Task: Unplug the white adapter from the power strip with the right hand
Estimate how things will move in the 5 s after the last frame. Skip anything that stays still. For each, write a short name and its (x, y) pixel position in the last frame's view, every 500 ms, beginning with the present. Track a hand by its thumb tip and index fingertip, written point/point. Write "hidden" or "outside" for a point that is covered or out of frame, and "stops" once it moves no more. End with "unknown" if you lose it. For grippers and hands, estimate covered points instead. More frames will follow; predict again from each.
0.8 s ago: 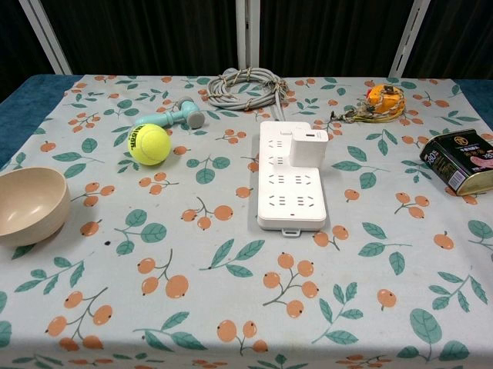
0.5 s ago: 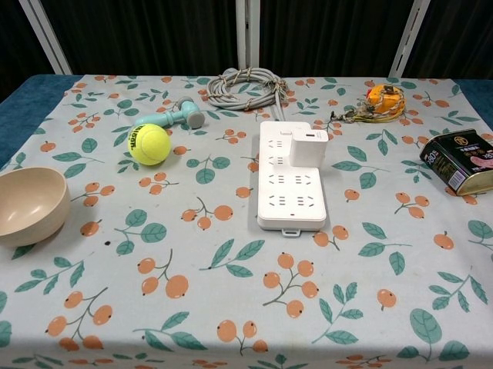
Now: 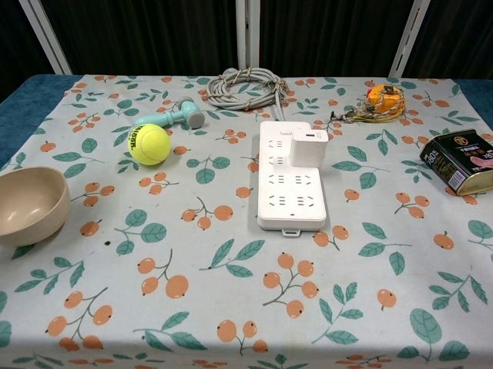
white power adapter: (308, 148) (308, 148) (308, 148) (308, 148) (308, 148) (308, 148) (307, 148) (310, 149) (321, 147) (339, 129) (363, 146)
left robot hand: outside outside (236, 248)/(299, 198) (244, 250)/(303, 203) (245, 253)/(300, 205) (246, 254)/(298, 205) (243, 254)/(296, 204) (245, 253)/(298, 204) (246, 253)/(299, 204) (241, 249)/(293, 201) (208, 193)/(256, 135)
right robot hand: outside outside (370, 123)/(337, 73) (331, 154)/(305, 115) (320, 166)/(295, 133) (311, 165)/(288, 148) (304, 161)/(286, 147) (307, 157)/(290, 143) (319, 150)/(302, 136) (340, 130)/(323, 114) (364, 144)/(347, 131)

